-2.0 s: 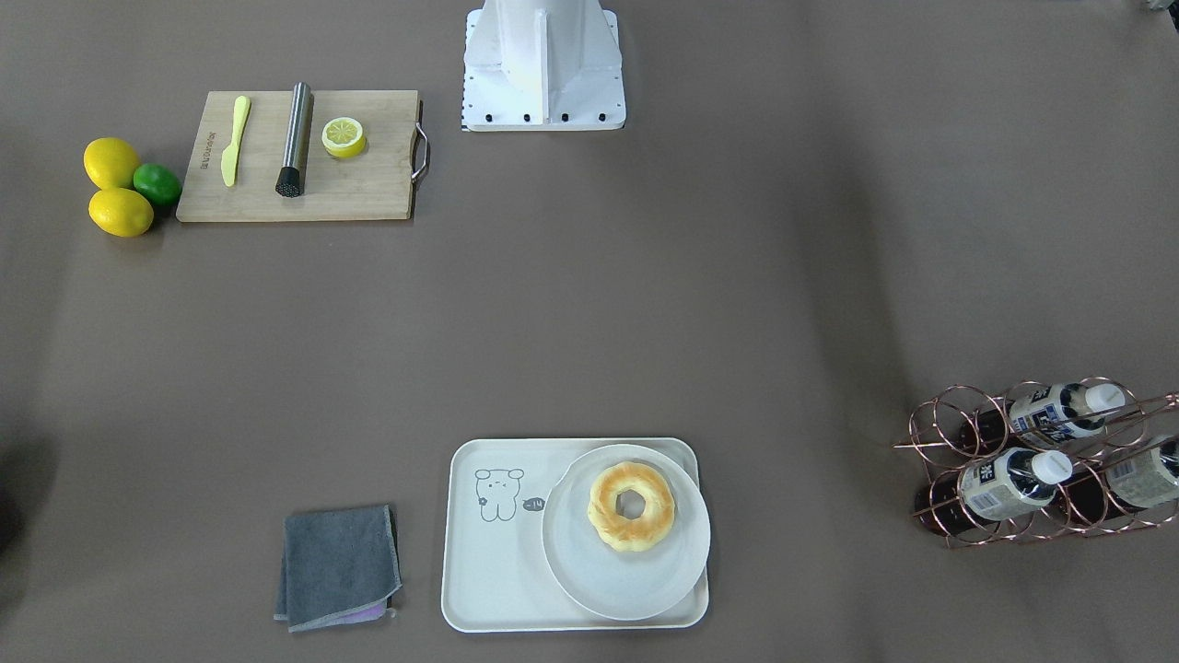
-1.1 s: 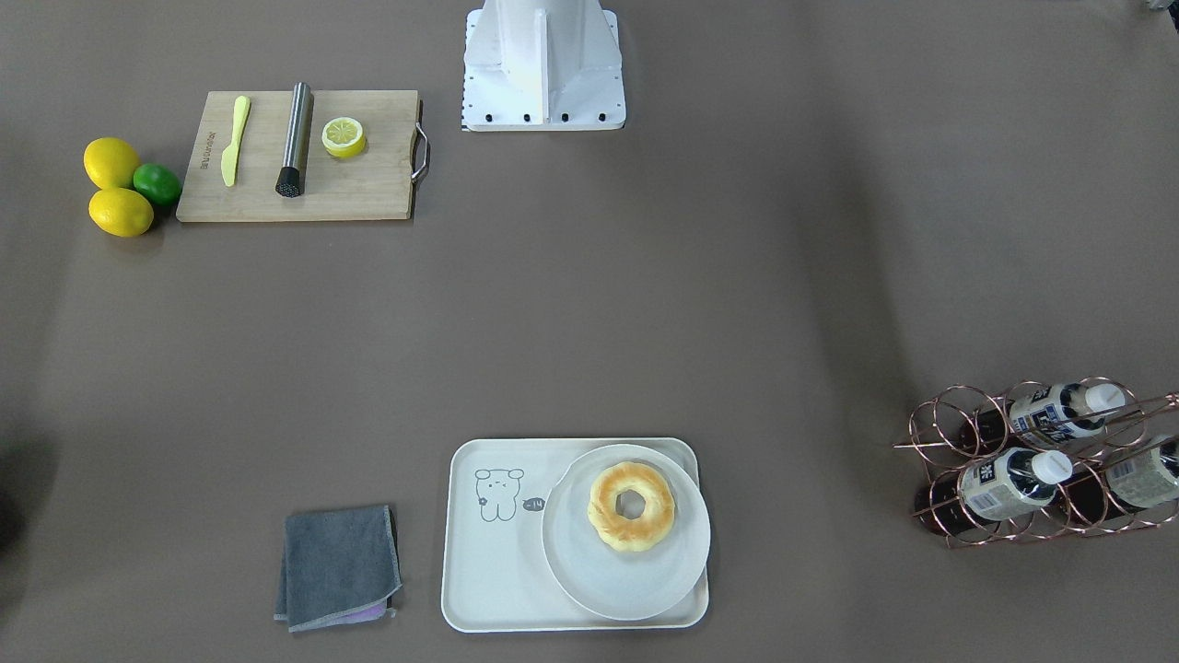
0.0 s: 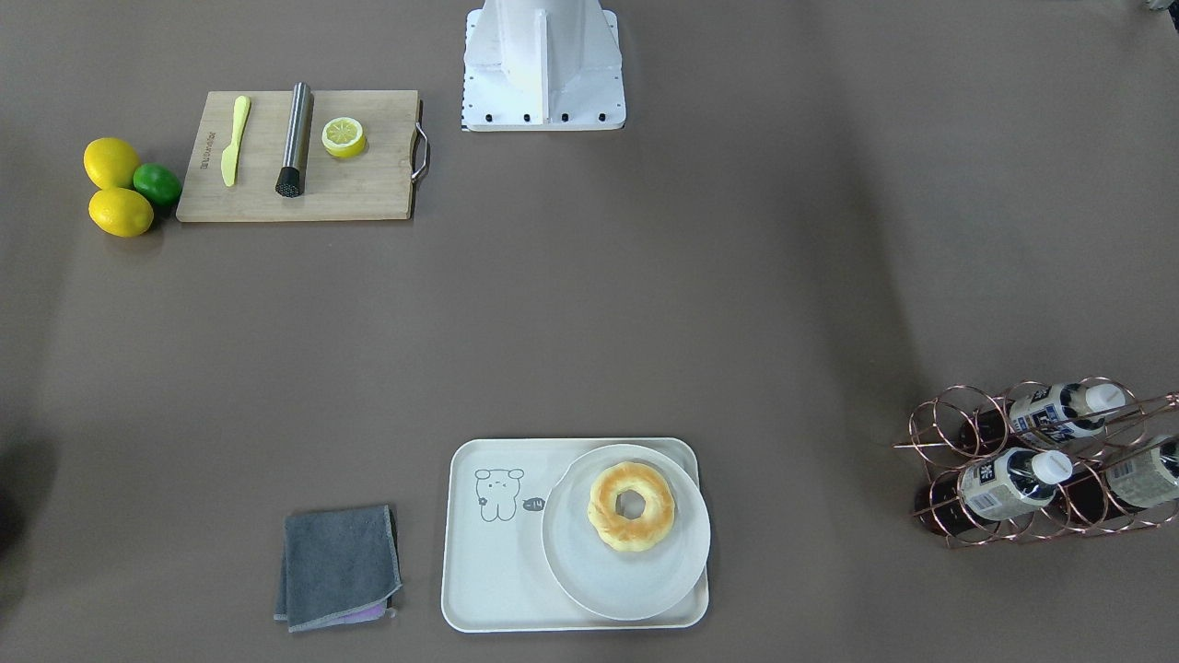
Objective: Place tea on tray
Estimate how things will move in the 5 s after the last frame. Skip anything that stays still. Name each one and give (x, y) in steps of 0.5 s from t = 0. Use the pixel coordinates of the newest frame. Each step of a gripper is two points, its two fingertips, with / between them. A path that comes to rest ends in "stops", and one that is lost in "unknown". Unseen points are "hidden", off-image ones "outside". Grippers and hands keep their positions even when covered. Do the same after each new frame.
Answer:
right gripper: outside outside outside outside (1162, 279)/(1177, 299) (1134, 275)/(1172, 296) (1106, 271)/(1166, 292) (1074, 273)/(1142, 296) (1057, 287)/(1129, 309) (1056, 306)/(1134, 325) (1053, 328)/(1135, 344)

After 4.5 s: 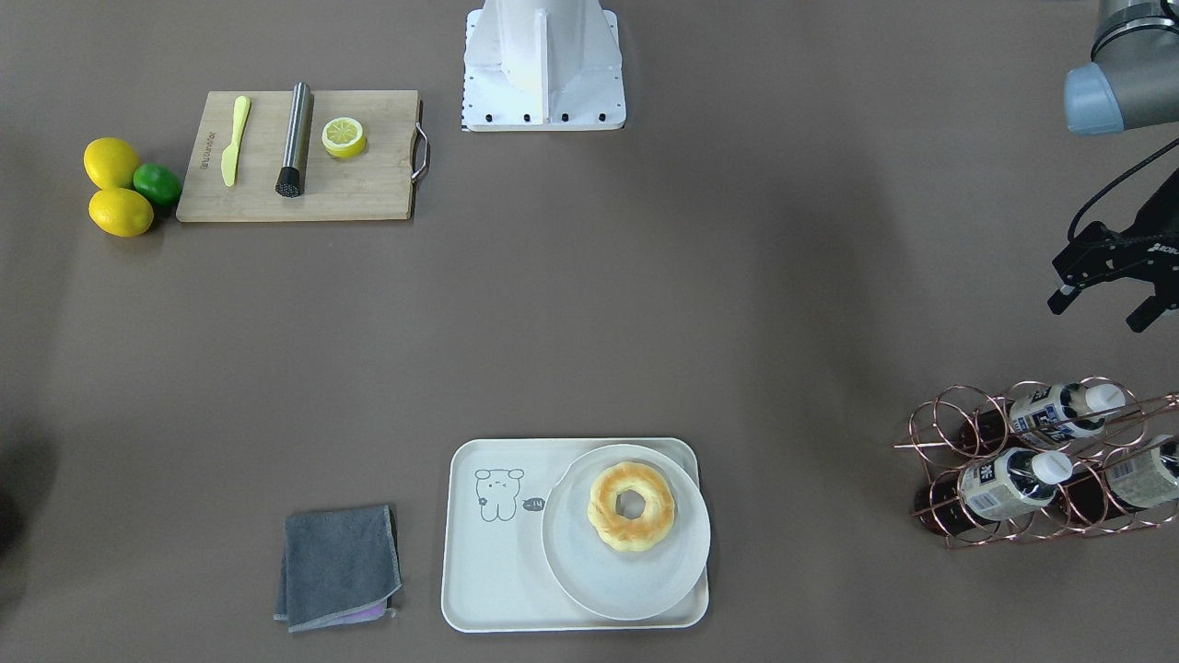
tea bottle with white cap: (1043, 416) (1043, 416) (1043, 416) (1043, 416) (1043, 416) (1047, 410) (1054, 402) (1071, 389) (1083, 367) (1095, 344) (1005, 323)
tea bottle with white cap: (991, 490) (991, 490) (991, 490) (991, 490) (991, 490) (992, 492) (993, 496) (995, 501) (999, 508) stops
right gripper: (1056, 308)/(1135, 326) (1053, 329)/(1135, 345) (1049, 351)/(1135, 364) (1059, 372)/(1136, 382) (1078, 394)/(1138, 398) (1094, 387)/(1134, 393) (1106, 377)/(1143, 383) (1124, 361)/(1162, 368) outside outside outside

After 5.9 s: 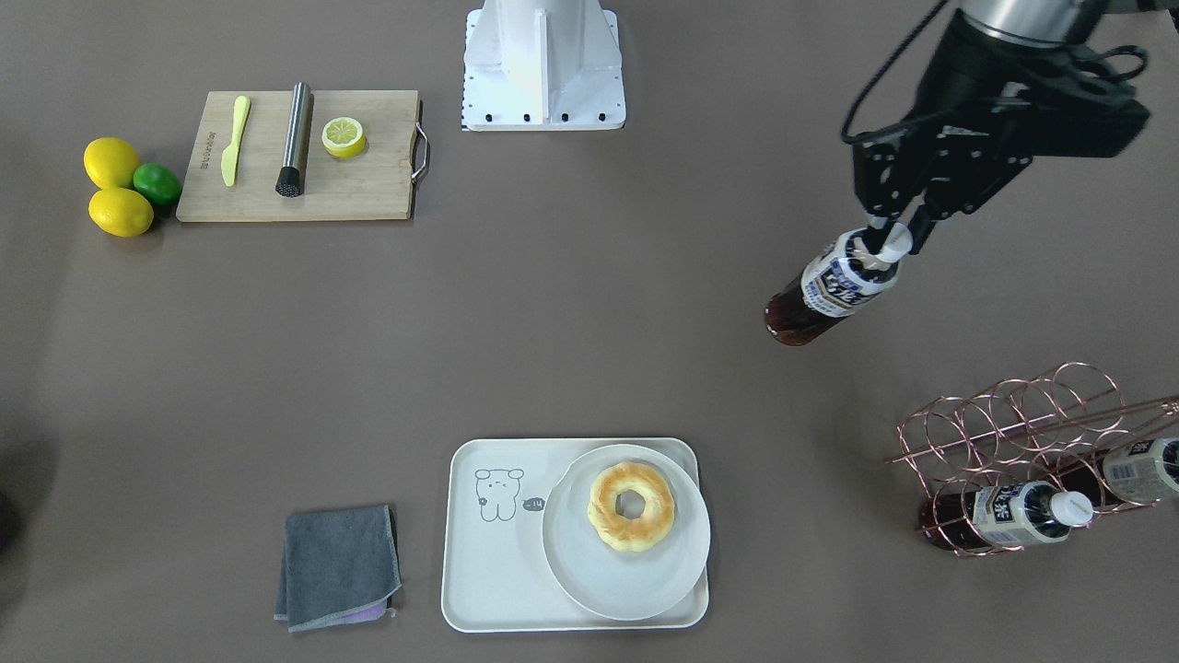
tea bottle with white cap: (834, 287) (723, 280) (611, 274) (537, 271) stops
right gripper: (873, 241)/(912, 247) (742, 236)/(779, 240) (611, 232)/(646, 233) (522, 228)/(564, 229) (518, 228)/(581, 230) (556, 238)/(633, 242) (643, 258)/(728, 269) (730, 278)/(822, 295) (865, 282)/(958, 302) (1042, 271)/(1131, 292) (1136, 258)/(1174, 278)

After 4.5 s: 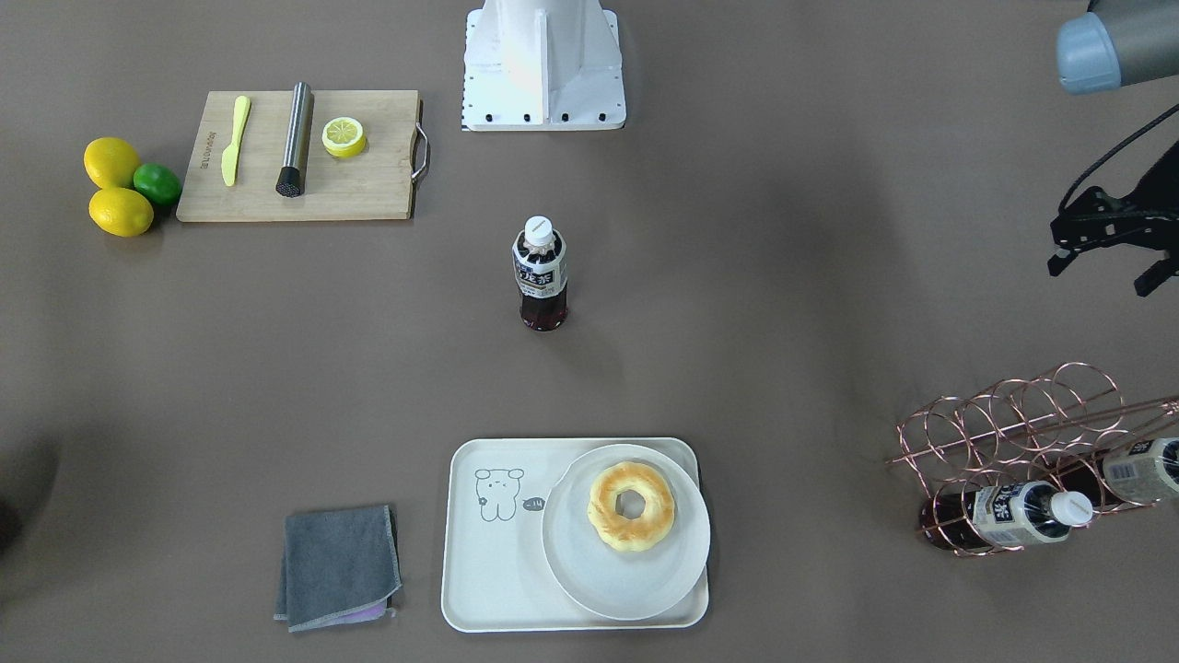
tea bottle with white cap: (540, 278) (540, 278) (540, 278) (540, 278) (540, 278) (540, 278) (540, 278) (540, 278) (541, 278) (537, 282) (504, 301)
left gripper: outside outside outside (357, 249)/(450, 231) (431, 233)/(521, 217) (505, 217)/(592, 204) (505, 229)/(586, 218) (498, 244)/(575, 235) (506, 247)/(563, 241) (514, 244)/(548, 241) (477, 259)/(515, 256)
right gripper: (1054, 271)/(1142, 291) (1142, 257)/(1177, 277) outside outside outside outside outside outside outside outside outside

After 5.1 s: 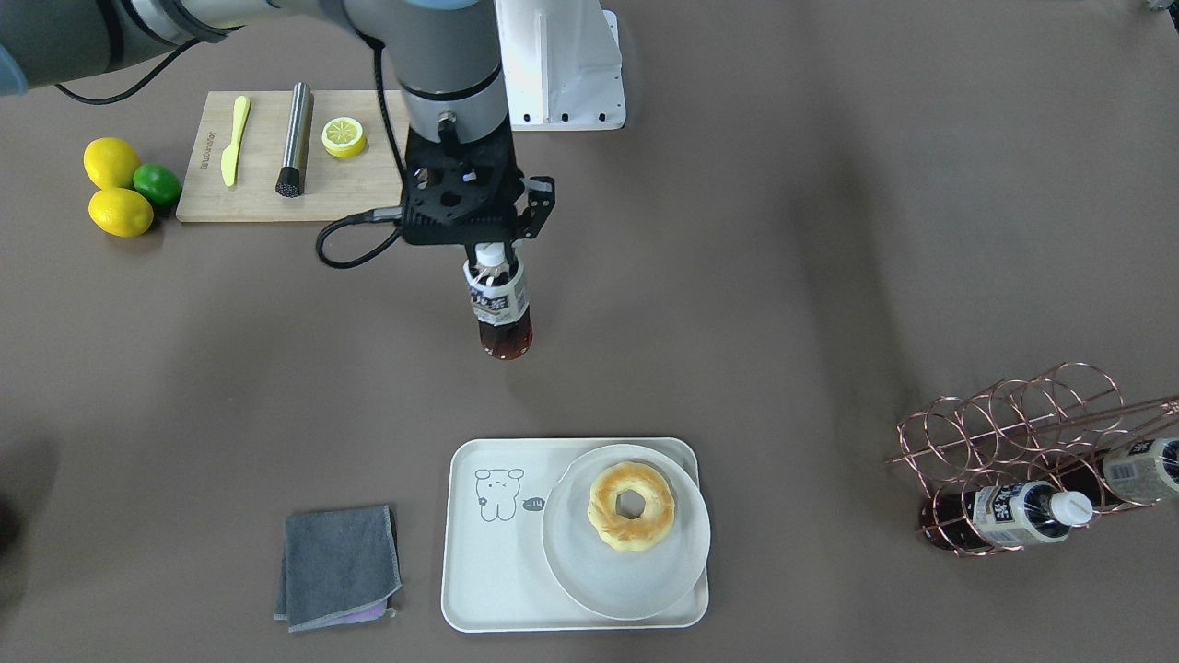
tea bottle with white cap: (499, 304) (468, 389) (437, 475) (461, 498) (493, 512) (493, 519) (484, 521) (478, 520) stops
left gripper: (472, 261)/(510, 258) (439, 362)/(477, 357) (406, 462)/(445, 456) (429, 488)/(468, 483) (461, 503)/(500, 499) (456, 511)/(511, 505) (435, 491)/(513, 484) (414, 435)/(512, 427) (398, 394)/(510, 385) outside outside

